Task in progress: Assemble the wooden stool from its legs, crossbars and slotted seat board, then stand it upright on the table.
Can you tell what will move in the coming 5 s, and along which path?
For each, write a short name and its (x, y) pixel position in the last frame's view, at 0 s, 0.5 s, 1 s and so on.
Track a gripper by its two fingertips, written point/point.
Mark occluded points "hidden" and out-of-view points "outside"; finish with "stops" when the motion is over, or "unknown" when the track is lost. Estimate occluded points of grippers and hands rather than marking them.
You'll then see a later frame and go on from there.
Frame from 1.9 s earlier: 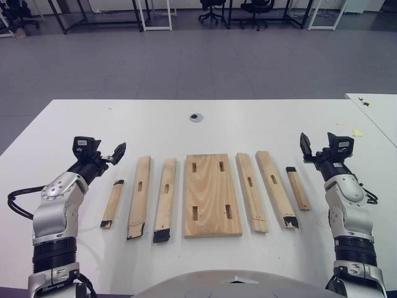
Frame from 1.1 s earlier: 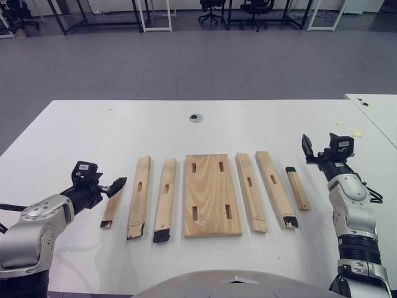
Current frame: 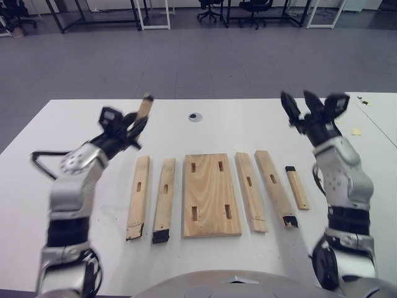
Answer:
short wooden crossbar: (140, 121) (198, 83) (210, 76) (227, 98) (264, 157) (265, 167) (265, 170) (262, 167) (259, 167) (261, 169) (268, 168)
slotted wooden leg: (251, 192) (251, 192) (251, 192) (251, 192) (251, 192) (251, 192) (256, 190) (256, 188) (257, 188) (260, 189) (262, 189)
left gripper: (136, 113)/(148, 117) (198, 76)/(209, 83) (210, 69)/(220, 77) (189, 73)/(201, 81) (108, 82)/(129, 85) (114, 86)/(133, 90) (122, 87)/(140, 94) (124, 92)/(143, 99) (127, 95)/(146, 103) (128, 96)/(148, 104) (130, 96)/(150, 104)
right gripper: (282, 92)/(305, 91) (230, 55)/(240, 55) (218, 52)/(227, 50) (235, 80)/(243, 76) (270, 144)/(278, 141) (270, 154)/(278, 152) (268, 160)/(275, 159) (262, 156)/(268, 155) (258, 156)/(264, 155) (259, 159)/(264, 158) (249, 176)/(273, 171)

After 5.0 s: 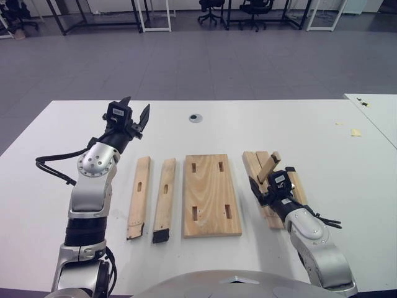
short wooden crossbar: (268, 168) (264, 169) (270, 168) (264, 131) (247, 116) (229, 109) (179, 114) (163, 120) (172, 127) (177, 136) (181, 145)
slotted wooden seat board: (210, 195) (210, 195) (210, 195) (210, 195) (210, 195) (210, 195) (210, 195) (210, 188) (209, 179) (206, 177) (204, 174)
slotted wooden leg: (262, 189) (262, 189) (264, 189) (257, 149) (239, 133) (219, 127) (166, 130) (146, 135) (152, 141) (153, 146) (155, 151)
slotted wooden leg: (277, 189) (278, 189) (287, 186) stops
left gripper: (130, 96)/(150, 104) (132, 97)/(151, 105) (132, 98)/(151, 105) (168, 102)/(177, 100) (180, 100)/(186, 96) (184, 97)/(189, 93) (139, 109)/(142, 105) (122, 118)/(125, 113) (128, 122)/(133, 117) (129, 126)/(137, 121) (131, 129)/(141, 125)
right gripper: (249, 176)/(273, 171) (252, 188)/(276, 182) (255, 193)/(275, 186) (251, 156)/(267, 147) (239, 145)/(252, 132) (224, 142)/(237, 127) (218, 201)/(222, 177) (211, 218)/(214, 192) (210, 203)/(215, 180) (218, 200)/(224, 178) (226, 196)/(234, 176)

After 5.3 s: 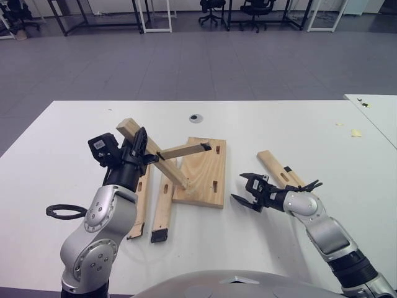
short wooden crossbar: (184, 150) (183, 149) (193, 154) (202, 160) (208, 163) stops
slotted wooden leg: (164, 199) (162, 199) (161, 199) (160, 199) (159, 199) (159, 199) (160, 197) (160, 134) (174, 41) (217, 41) (257, 67)
slotted wooden leg: (156, 155) (151, 153) (160, 154) (168, 155) (173, 156) stops
left gripper: (131, 132)/(143, 127) (129, 131)/(141, 126) (141, 127)/(156, 124) (152, 123)/(170, 122) (131, 110)/(158, 110) (125, 148)/(155, 150) (150, 201)/(170, 204) (148, 148)/(165, 153) (154, 60)/(175, 70) (180, 55)/(200, 70) (168, 75)/(187, 95)
right gripper: (231, 194)/(239, 174) (231, 195)/(239, 176) (234, 189)/(243, 171) (237, 183)/(247, 165) (243, 177)/(254, 160) (247, 177)/(258, 160) (247, 179)/(258, 163) (244, 115)/(255, 105) (241, 14)/(251, 12) (251, 1)/(262, 1) (282, 27)/(293, 27)

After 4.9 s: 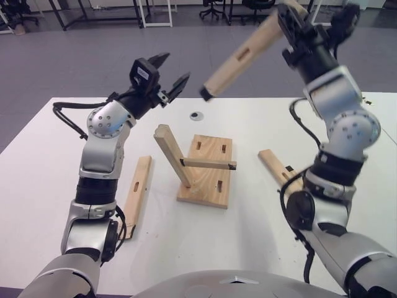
short wooden crossbar: (208, 163) (208, 163) (231, 161) (231, 160) (229, 160) (228, 160) (228, 160) (228, 161) (222, 165) (218, 167) (220, 164)
slotted wooden leg: (253, 50) (272, 135) (276, 118) (275, 144) (269, 145) (262, 145) (260, 146) (257, 146) (254, 152) stops
slotted wooden seat board: (207, 172) (207, 172) (215, 171) (215, 171) (213, 171) (212, 172) (212, 172) (212, 171) (209, 174) (211, 175) (215, 171)
slotted wooden leg: (173, 156) (173, 156) (200, 165) (199, 165) (198, 165) (197, 165) (197, 166) (198, 166) (190, 168) (185, 166) (188, 162)
left gripper: (169, 53)/(190, 73) (163, 159)/(174, 180) (180, 161)/(192, 183) (177, 132)/(191, 150) (181, 136)/(193, 153) (184, 139)/(195, 156) (183, 139)/(195, 155) (182, 138)/(194, 154) (164, 147)/(182, 159) (158, 152)/(181, 159) (157, 114)/(182, 119)
right gripper: (279, 6)/(292, 5) (293, 112)/(300, 113) (293, 94)/(301, 95) (297, 113)/(305, 114) (285, 113)/(293, 115) (272, 114)/(281, 115) (260, 127)/(273, 125) (247, 141)/(265, 136) (239, 151)/(261, 143) (237, 154)/(261, 144) (248, 125)/(272, 116)

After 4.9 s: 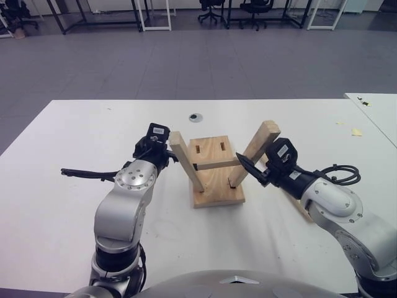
short wooden crossbar: (218, 164) (226, 165) (221, 160) (189, 178) (187, 178) (184, 147) (201, 141) (218, 133) stops
slotted wooden leg: (254, 155) (260, 156) (254, 153) (216, 192) (212, 196) (165, 160) (200, 146) (244, 127) stops
slotted wooden seat board: (215, 171) (216, 172) (215, 168) (208, 188) (209, 189) (214, 186) (220, 186) stops
slotted wooden leg: (186, 161) (194, 163) (190, 159) (165, 155) (165, 155) (196, 125) (198, 127) (192, 130) stops
short wooden crossbar: hidden (303, 187) (303, 187) (303, 187) (303, 187) (303, 187) (303, 187) (302, 187) (301, 186) (305, 132) (281, 40)
left gripper: (159, 140)/(181, 145) (149, 9)/(187, 16) (174, 83)/(203, 98) (92, 101)/(122, 115) (166, 179)/(172, 203) (164, 135)/(172, 156) (176, 157)/(183, 180) (172, 142)/(185, 160) (153, 134)/(172, 149) (168, 80)/(188, 89) (196, 0)/(214, 0)
right gripper: (236, 153)/(261, 143) (297, 15)/(316, 7) (254, 83)/(268, 81) (214, 169)/(218, 146) (246, 165)/(252, 150) (263, 158)/(267, 139) (251, 167)/(256, 151) (272, 171)/(282, 160) (297, 185)/(311, 180) (296, 132)/(309, 127) (269, 39)/(287, 27)

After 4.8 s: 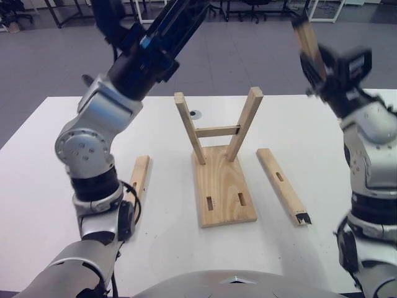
slotted wooden leg: (135, 197) (135, 197) (135, 197) (135, 197) (134, 197) (134, 197) (134, 198) (133, 196) (134, 193) (136, 189) (185, 102)
short wooden crossbar: (311, 53) (236, 22) (220, 19) (104, 131) (110, 149) (116, 168) (123, 176) (123, 174) (124, 172) (128, 170) (168, 75)
left gripper: (189, 0)/(210, 0) (206, 0)/(220, 0) (195, 0)/(208, 0) (86, 114)/(93, 114) (94, 134)/(102, 133) (103, 154)/(110, 153) (113, 163)/(120, 162) (115, 164)/(132, 165) (118, 175)/(139, 178) (128, 192)/(143, 197) (169, 109)/(187, 119)
right gripper: (301, 53)/(318, 45) (221, 19)/(241, 0) (212, 43)/(236, 16) (296, 61)/(328, 47) (295, 82)/(325, 69) (294, 103)/(322, 92) (294, 112)/(321, 101) (293, 109)/(319, 98) (291, 108)/(318, 97) (290, 108)/(316, 99) (256, 41)/(274, 37)

